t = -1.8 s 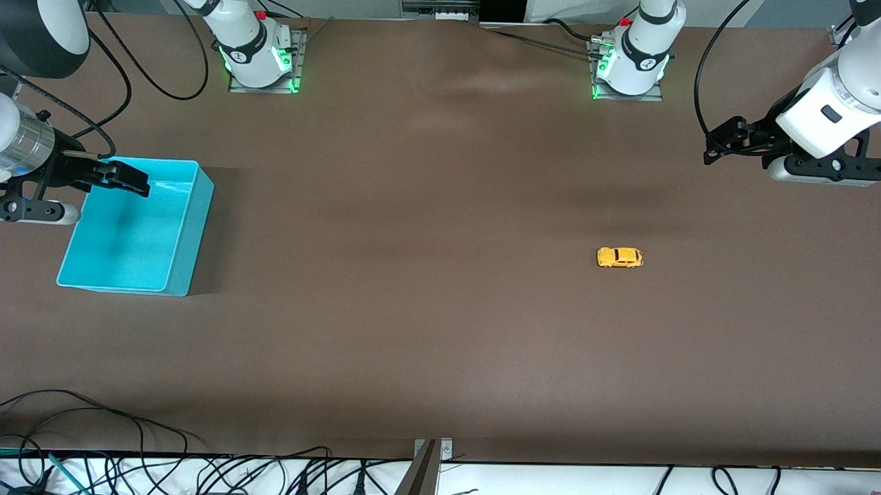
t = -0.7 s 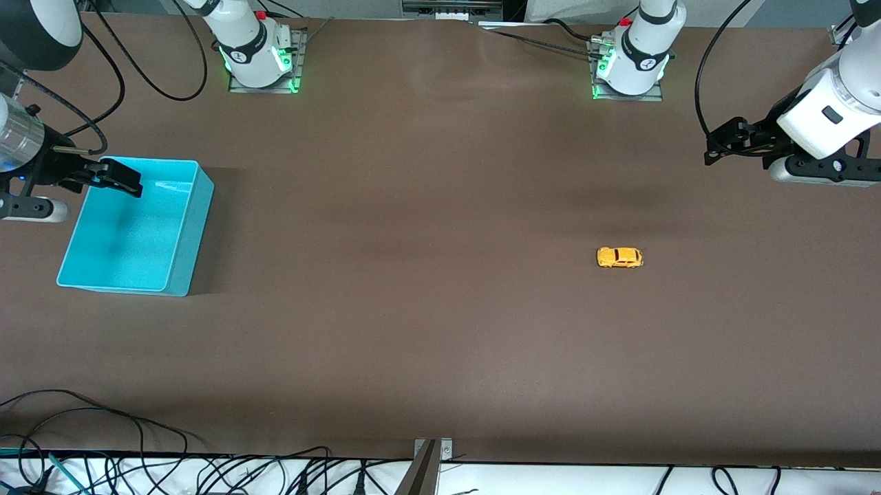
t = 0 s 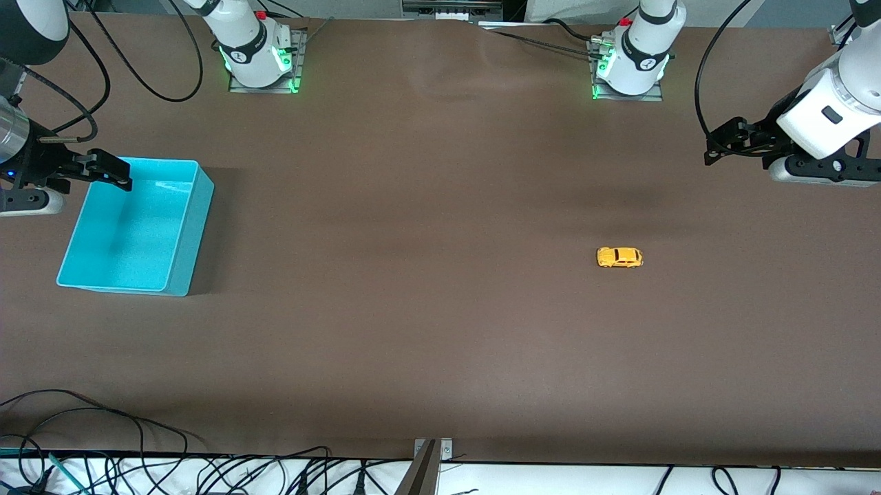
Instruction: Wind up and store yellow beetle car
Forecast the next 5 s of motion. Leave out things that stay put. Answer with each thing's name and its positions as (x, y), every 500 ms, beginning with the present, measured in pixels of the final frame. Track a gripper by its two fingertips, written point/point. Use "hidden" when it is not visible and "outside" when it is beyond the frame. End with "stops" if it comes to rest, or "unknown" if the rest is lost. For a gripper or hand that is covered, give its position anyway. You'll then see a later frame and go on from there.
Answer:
robot's left gripper: (709, 159)/(762, 162) (709, 159)/(762, 162) (708, 159)/(761, 162) (706, 157)/(759, 161) (705, 156)/(758, 160) (693, 149)/(742, 166) (672, 192)/(707, 225) (640, 211)/(660, 246) (623, 228)/(631, 263) (623, 235)/(628, 270) (622, 236)/(627, 270)

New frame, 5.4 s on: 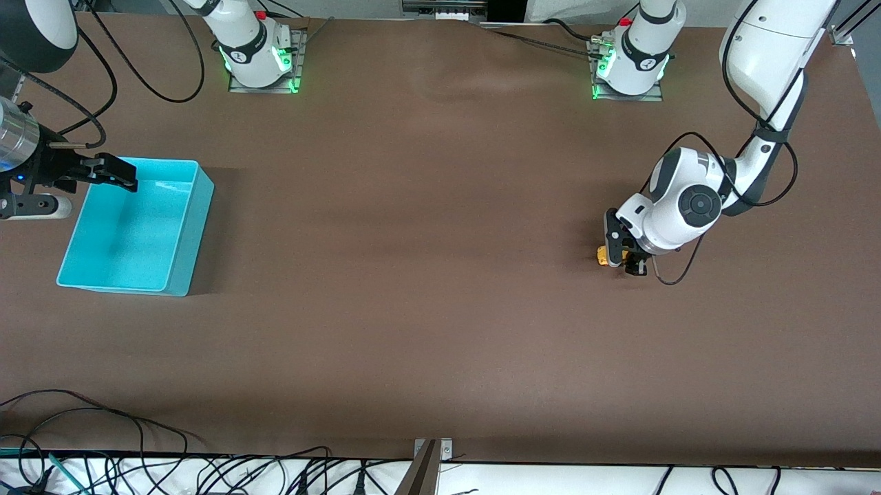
yellow beetle toy car: (619, 256) (623, 256) (646, 259) (690, 265) (719, 269) (702, 268) (597, 263) (406, 258) (233, 254) stops
robot's left gripper: (623, 247)/(624, 264) (623, 248)/(624, 264) (649, 249)/(650, 266) (695, 256)/(697, 272) (726, 260)/(727, 276) (727, 258)/(729, 281) (727, 252)/(727, 287) (744, 234)/(748, 273) (770, 213)/(778, 257) (776, 197)/(797, 241) (752, 175)/(789, 210)
robot's right gripper: (77, 187)/(132, 186) (77, 187)/(132, 186) (77, 187)/(132, 186) (77, 187)/(132, 186) (77, 187)/(132, 186) (77, 187)/(132, 186) (77, 187)/(132, 186) (77, 187)/(132, 186) (77, 187)/(132, 186) (86, 188)/(140, 185) (142, 240)/(182, 215)

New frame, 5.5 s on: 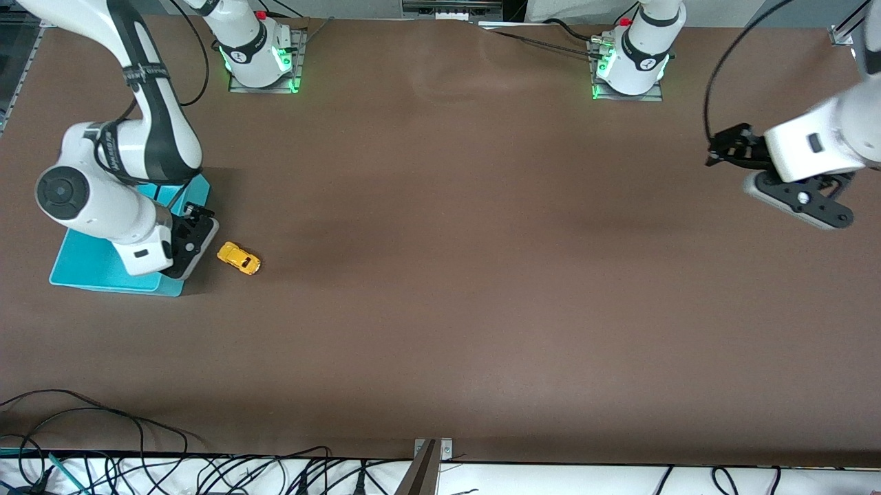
yellow beetle toy car: (238, 257) (238, 257) (238, 257) (238, 257) (237, 257) (232, 257) (207, 236) (145, 220) (131, 218) (142, 221) (153, 224)
robot's left gripper: (713, 160)/(762, 184) (713, 167)/(769, 177) (716, 156)/(769, 164) stops
robot's right gripper: (188, 264)/(210, 229) (217, 273)/(232, 239) (227, 274)/(241, 242) (237, 268)/(244, 250) (238, 266)/(243, 252) (235, 268)/(240, 254) (206, 247)/(212, 231) (128, 221)/(137, 206) (132, 226)/(140, 212) (145, 226)/(152, 213) (151, 230)/(158, 217)

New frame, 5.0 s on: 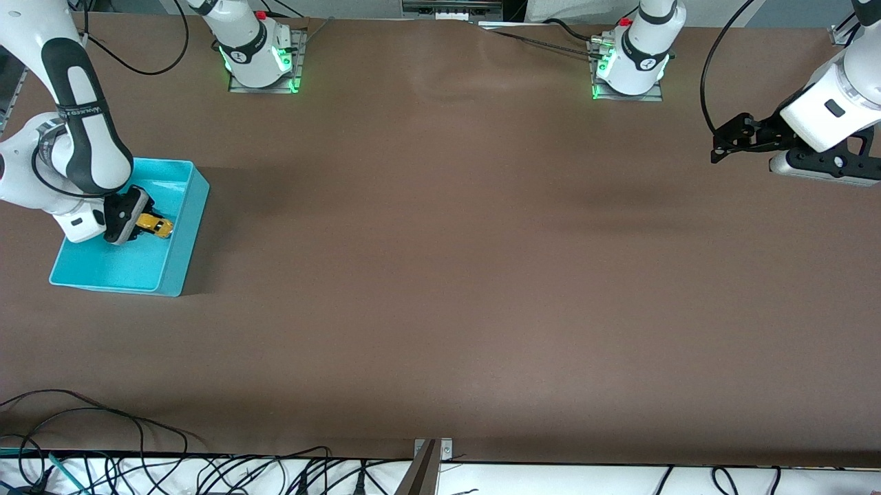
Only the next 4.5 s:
robot's right gripper: (152, 230)/(158, 217) (133, 251)/(149, 221) (76, 230)/(110, 200) (54, 187)/(104, 181) (78, 181)/(128, 180) (79, 178)/(129, 178) (80, 178)/(130, 177) (80, 177)/(130, 177) (72, 177)/(123, 178) (75, 185)/(127, 188)

